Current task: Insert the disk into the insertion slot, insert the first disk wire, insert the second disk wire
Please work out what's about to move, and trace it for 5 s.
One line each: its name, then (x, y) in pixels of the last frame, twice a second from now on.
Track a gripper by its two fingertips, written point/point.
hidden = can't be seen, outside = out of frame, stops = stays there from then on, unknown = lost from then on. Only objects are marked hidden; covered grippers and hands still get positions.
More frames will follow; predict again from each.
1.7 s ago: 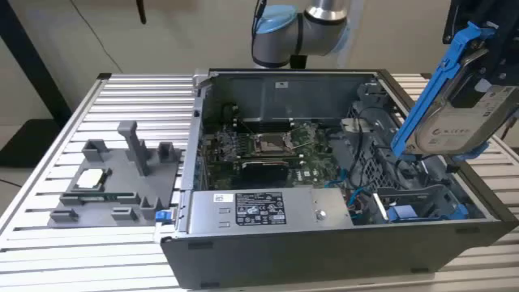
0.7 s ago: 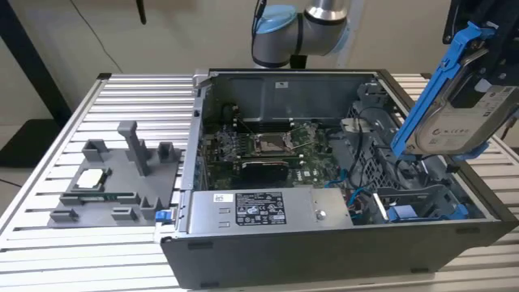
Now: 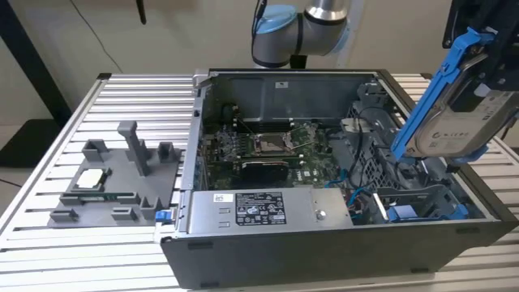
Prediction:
hard disk in blue caddy: (468, 104) (467, 110) (466, 115) (465, 117) (464, 119) (463, 122) (460, 127) (458, 132) (455, 137) (453, 143) (449, 148)
gripper: (445, 97)/(458, 110) (444, 103)/(457, 116) (443, 108)/(456, 121) (443, 109)/(456, 122) (442, 110)/(455, 123) (441, 114)/(453, 127) (441, 118)/(453, 131) (442, 124)/(454, 137) (440, 130)/(452, 143) (436, 136)/(447, 149) (432, 141)/(443, 155)

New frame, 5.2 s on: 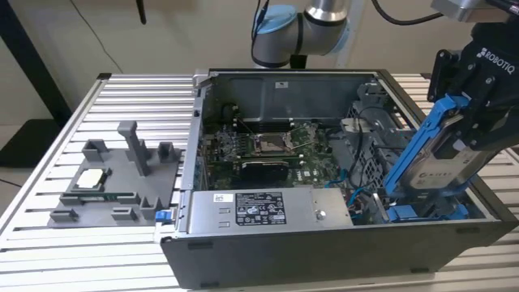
hard disk in blue caddy: (448, 151) (445, 156) (442, 159) (440, 161) (438, 165) (435, 170) (432, 174) (431, 177) (430, 182) stops
gripper: (431, 143)/(442, 157) (428, 148)/(438, 161) (425, 151)/(436, 165) (424, 154)/(434, 168) (422, 158)/(431, 172) (419, 163)/(428, 177) (416, 168)/(425, 181) (413, 171)/(422, 184) (413, 170)/(423, 185) (414, 165)/(426, 183) (410, 160)/(425, 183)

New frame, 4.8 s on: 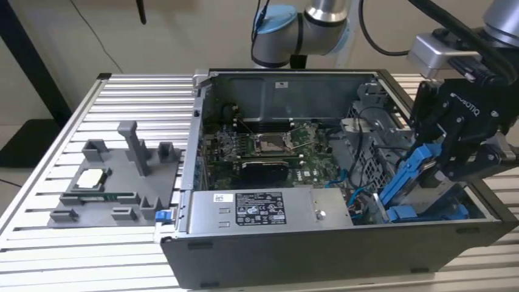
hard disk in blue caddy: (430, 183) (430, 183) (429, 182) (427, 183) (423, 189) (419, 195) (412, 208) stops
gripper: (412, 163)/(426, 184) (408, 158)/(423, 182) (406, 155)/(422, 183) (407, 160)/(417, 179) (408, 163)/(415, 177) (408, 161)/(416, 175) (408, 158)/(417, 176) (406, 154)/(415, 172) (407, 148)/(417, 167) (411, 144)/(421, 162) (416, 141)/(426, 158)

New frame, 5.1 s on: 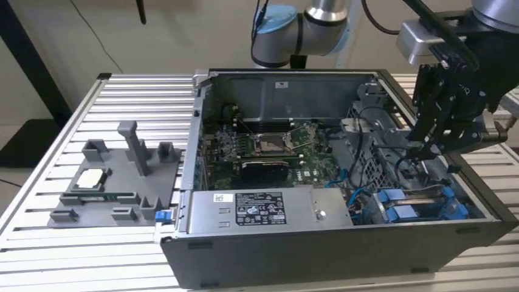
gripper: (415, 139)/(424, 157) (413, 140)/(423, 156) (413, 142)/(423, 159) (411, 143)/(421, 160) (409, 145)/(420, 161) stops

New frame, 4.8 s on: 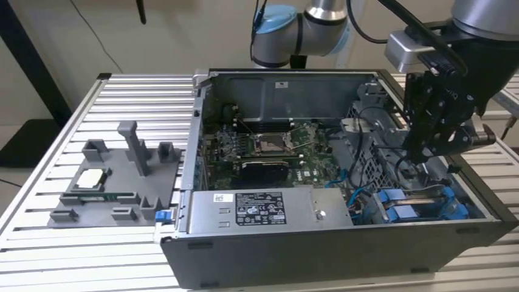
gripper: (409, 149)/(417, 161) (408, 149)/(417, 162) (410, 152)/(415, 159) (411, 153)/(414, 158) (411, 153)/(414, 158) (410, 154)/(413, 158) (410, 155)/(413, 160) (409, 158)/(412, 162) (408, 160)/(411, 165) (407, 163)/(410, 167) (406, 165)/(409, 170)

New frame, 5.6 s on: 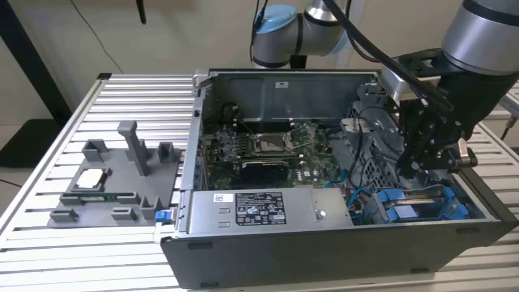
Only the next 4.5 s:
black disk wire: (390, 158) (391, 159) (392, 159) (396, 155) (400, 151) (400, 151) (401, 151) stops
gripper: (404, 168)/(407, 173) (404, 171)/(406, 175) (409, 173)/(412, 177) (417, 173)/(420, 178) (422, 176)/(426, 181) (423, 177)/(426, 182) (424, 178)/(428, 183) (426, 180)/(429, 185) stops

